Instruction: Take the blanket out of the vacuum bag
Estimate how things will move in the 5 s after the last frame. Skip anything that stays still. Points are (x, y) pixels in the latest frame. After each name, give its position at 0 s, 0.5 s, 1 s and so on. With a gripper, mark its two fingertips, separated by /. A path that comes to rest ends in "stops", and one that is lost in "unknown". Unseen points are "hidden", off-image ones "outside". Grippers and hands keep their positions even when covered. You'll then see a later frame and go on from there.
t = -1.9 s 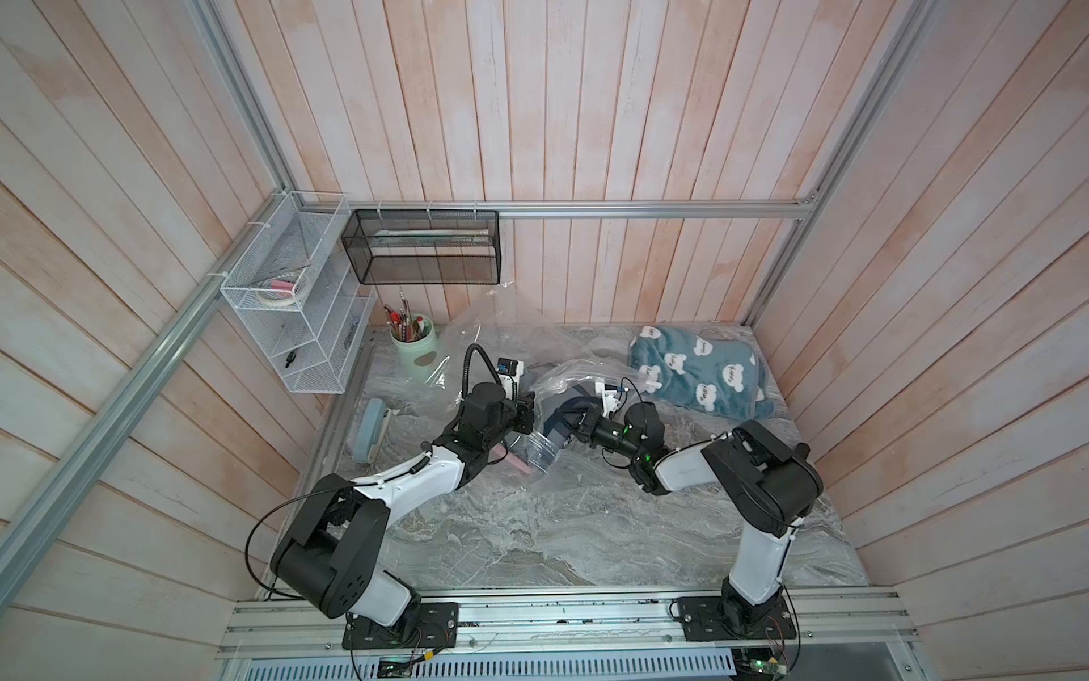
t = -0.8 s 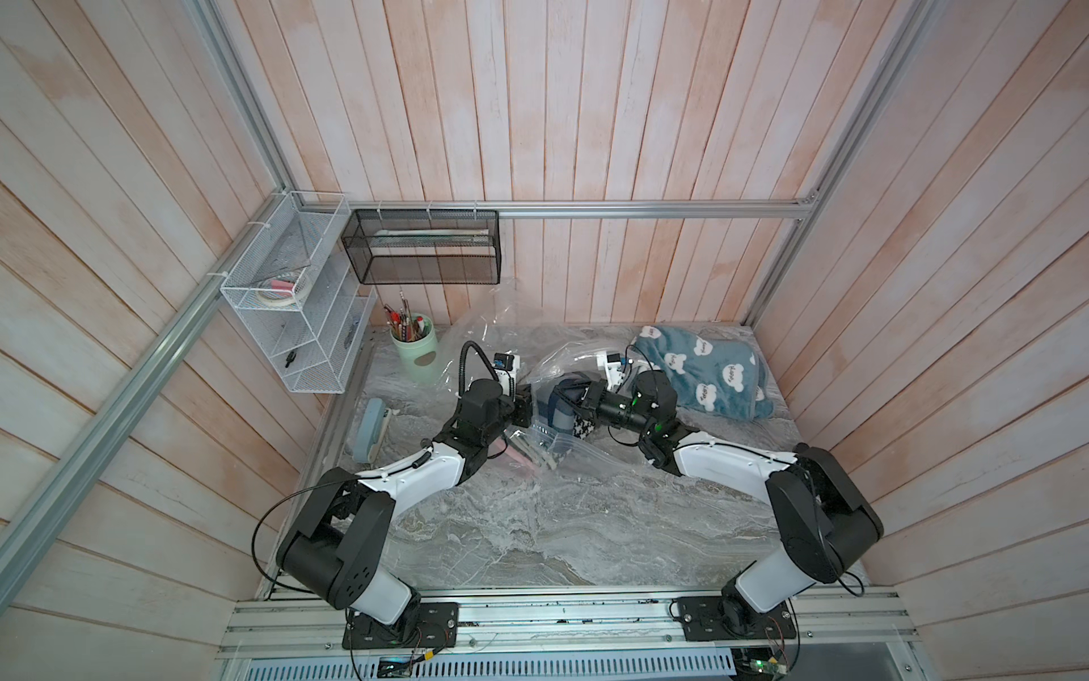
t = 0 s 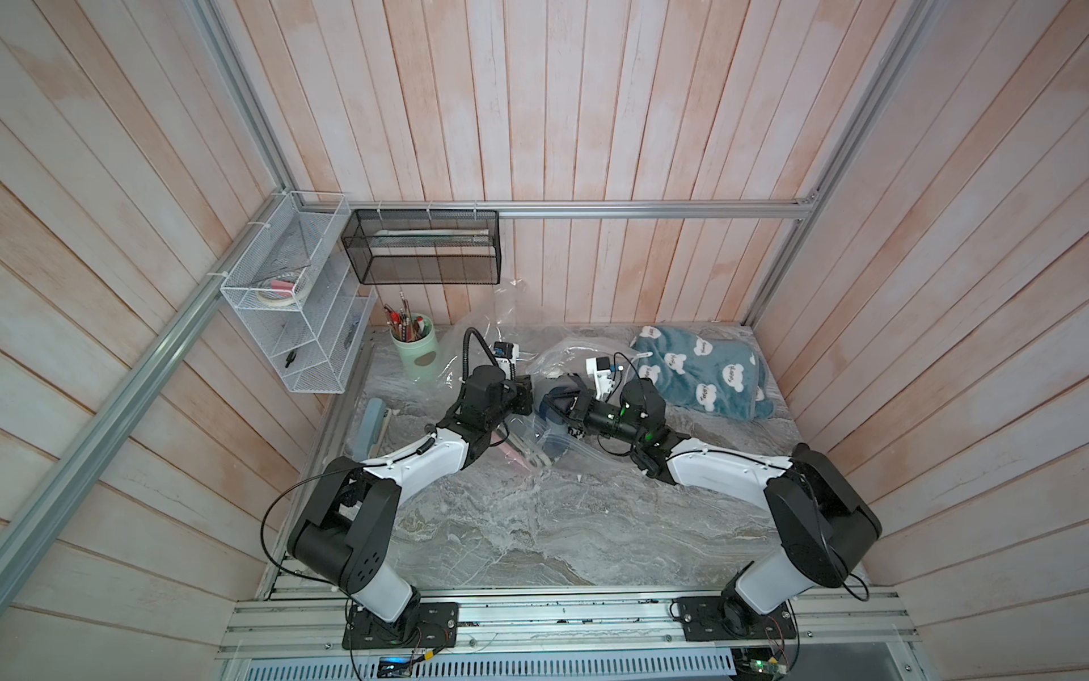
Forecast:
clear vacuum bag: (514, 373) (517, 374) (524, 380) (527, 382) (529, 383) (529, 383) (530, 383) (531, 383) (530, 384) (513, 385) (495, 389)
navy and grey plaid blanket: (555, 414) (569, 399) (589, 376) (634, 372) (679, 374) (685, 419) (683, 458) (685, 470) stops
black and white houndstooth blanket: (536, 426) (545, 424) (558, 417) (558, 417) (558, 417) (558, 417) (558, 417) (558, 417) (557, 417) (547, 409) (529, 408)
robot's left gripper: (529, 378)/(529, 378) (529, 387)/(529, 387) (531, 403)/(531, 403) (529, 407)/(529, 407) (529, 408)/(529, 408) (529, 408)/(529, 408) (531, 410)/(531, 410) (533, 412)/(533, 412) (533, 413)/(533, 413) (511, 389)/(511, 389) (486, 388)/(486, 388)
robot's right gripper: (544, 398)/(545, 399) (558, 380)/(559, 381) (600, 343)/(601, 344) (653, 332)/(653, 333) (698, 343)/(698, 344) (695, 394)/(696, 395) (693, 442)/(695, 444) (699, 482)/(702, 487) (702, 449)/(734, 480) (636, 443)/(675, 443) (627, 468)/(663, 459)

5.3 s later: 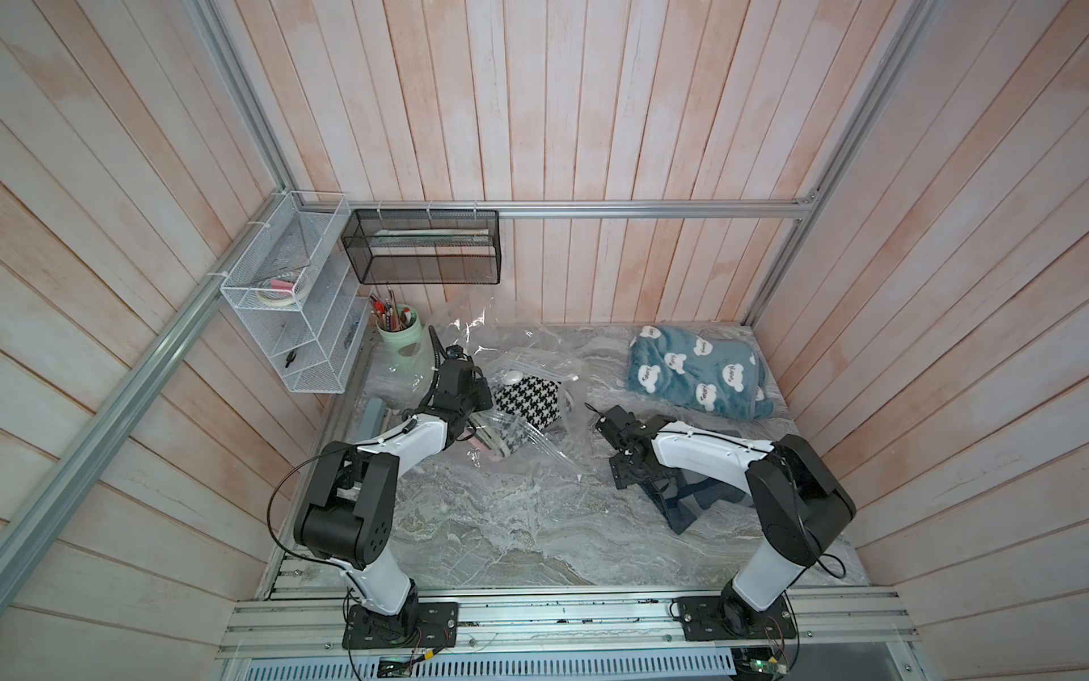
navy and grey plaid blanket: (686, 472) (687, 472) (689, 470) (683, 468) (662, 445) (684, 398) (742, 392) (774, 401) (770, 389) (741, 371) (717, 365)
robot's right gripper: (625, 478)/(661, 469) (626, 479)/(660, 474) (630, 475)/(658, 474) (646, 468)/(648, 468) (621, 435)/(624, 436) (679, 370)/(680, 372) (769, 361)/(770, 363) (800, 364)/(802, 366) (793, 356)/(795, 358) (746, 323)/(749, 324) (702, 312)/(704, 313)

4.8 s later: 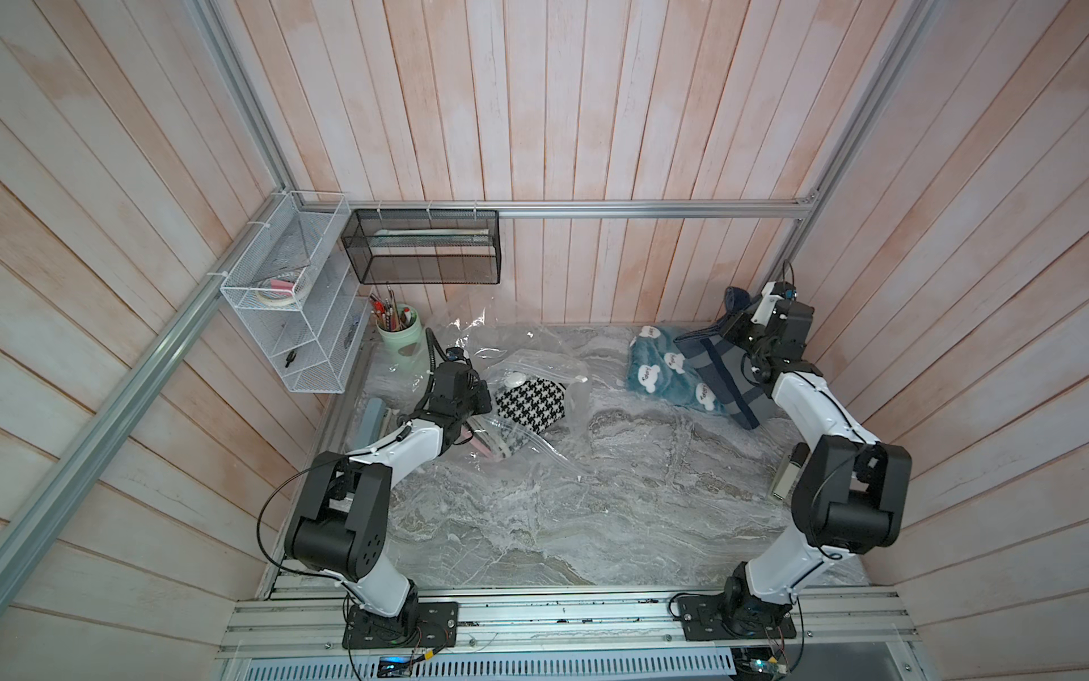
navy and grey plaid blanket: (725, 364) (705, 366) (685, 367) stops
robot's left gripper: (480, 389)/(480, 389) (474, 388)/(474, 388) (472, 388)/(472, 388) (473, 388)/(473, 388) (480, 391)/(480, 391) (490, 383)/(490, 383) (496, 373)/(496, 373) (500, 372)/(500, 372) (508, 364)/(508, 364) (507, 376)/(507, 376) (507, 375)/(507, 375)
robot's right gripper: (726, 314)/(729, 315) (674, 315)/(677, 316) (649, 330)/(652, 330) (647, 322)/(676, 330) (680, 360)/(703, 381) (671, 335)/(698, 350) (601, 388)/(621, 392) (589, 418)/(605, 421) (559, 424)/(574, 430) (541, 425)/(548, 436) (537, 428)/(544, 441)

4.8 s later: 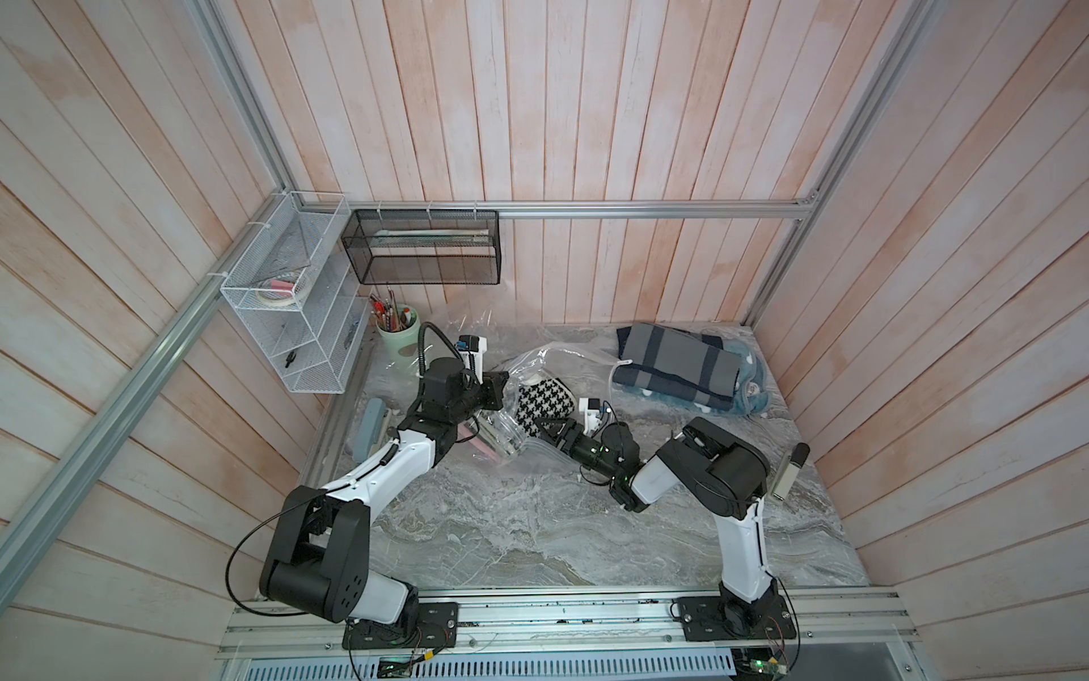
black and white houndstooth blanket: (529, 409) (529, 409) (528, 409) (524, 403) (516, 394) (521, 398) (523, 399) (523, 396) (524, 391) (527, 388) (534, 387)
robot's right gripper: (536, 422)/(541, 433) (534, 426)/(542, 440) (526, 416)/(533, 429) (516, 407)/(523, 420) (504, 396)/(505, 398) (515, 400)/(515, 401) (520, 400)/(522, 408) (519, 392)/(521, 401) (515, 391)/(515, 392) (520, 375)/(520, 376) (529, 372)/(529, 373)

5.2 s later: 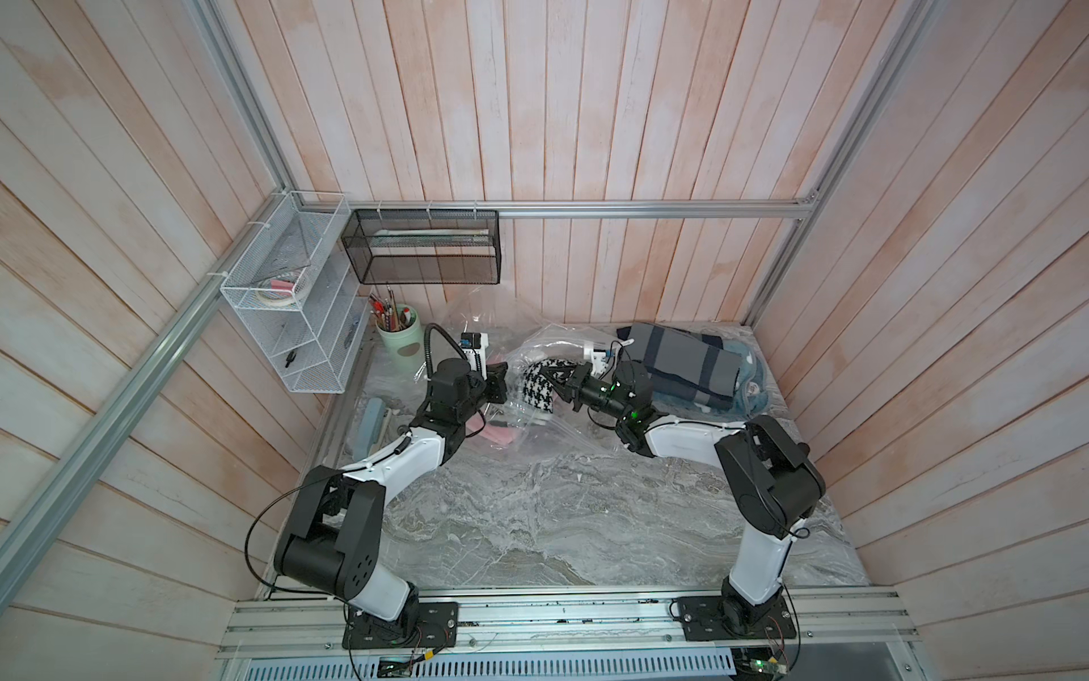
clear vacuum bag: (512, 376) (524, 385) (538, 393) (533, 391) (524, 388) (522, 384) (519, 380) (521, 378) (524, 373) (516, 374) (512, 369)
black and white houndstooth blanket: (536, 386) (556, 414) (573, 438) (567, 433) (556, 422) (556, 402) (555, 381) (548, 363) (552, 333) (539, 329) (517, 322)
pink blanket: (507, 412) (516, 411) (528, 407) (523, 403) (514, 398) (514, 398) (514, 398) (521, 400) (533, 401) (528, 401) (521, 398)
robot's right gripper: (540, 371)/(540, 372) (583, 446)/(584, 448) (594, 451)/(597, 455) (580, 439)/(590, 450) (565, 428)/(566, 429) (562, 394)/(562, 395) (555, 360)/(555, 362) (567, 338)/(566, 340) (595, 302)/(593, 304) (571, 315)/(569, 317) (545, 306)/(543, 307)

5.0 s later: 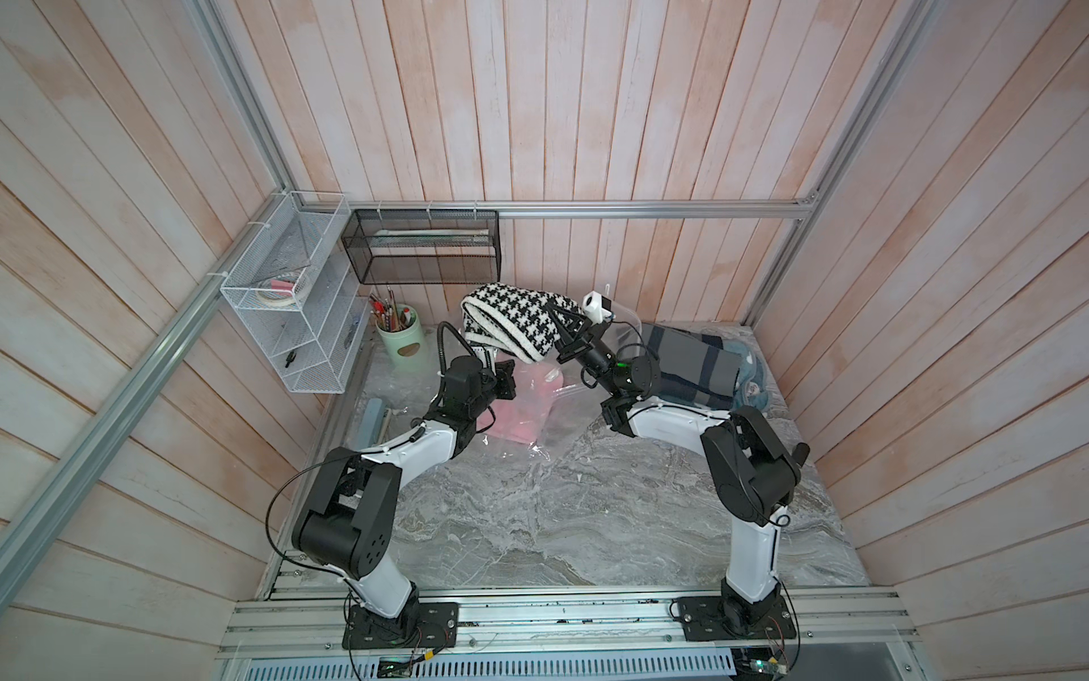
clear vacuum bag: (512, 369) (518, 384) (519, 386) (513, 388) (505, 390) (505, 390) (505, 390) (505, 390) (505, 390) (498, 388) (476, 383)
black and white houndstooth blanket: (517, 322) (592, 299) (697, 321) (679, 411) (664, 454) (657, 461) (648, 460) (641, 455) (637, 443) (632, 434) (630, 429)
pink blanket: (521, 398) (519, 400) (515, 403) (509, 403) (502, 403) (502, 403) (502, 403) (502, 403) (502, 403) (497, 402) (481, 395)
robot's left gripper: (513, 363)/(513, 363) (505, 381)/(506, 381) (502, 391)/(502, 391) (488, 391)/(488, 391) (476, 384)/(476, 384) (476, 383)/(477, 383) (477, 383)/(477, 383) (480, 385)/(480, 385) (480, 385)/(480, 385) (478, 386)/(478, 386) (442, 376)/(442, 376)
robot's right gripper: (545, 306)/(543, 307) (610, 279)/(608, 280) (712, 306)/(712, 307) (682, 425)/(683, 427) (675, 454)/(675, 456) (663, 474)/(665, 476) (649, 467)/(669, 488) (620, 461)/(656, 475) (602, 446)/(644, 442) (594, 446)/(633, 435) (577, 430)/(614, 421)

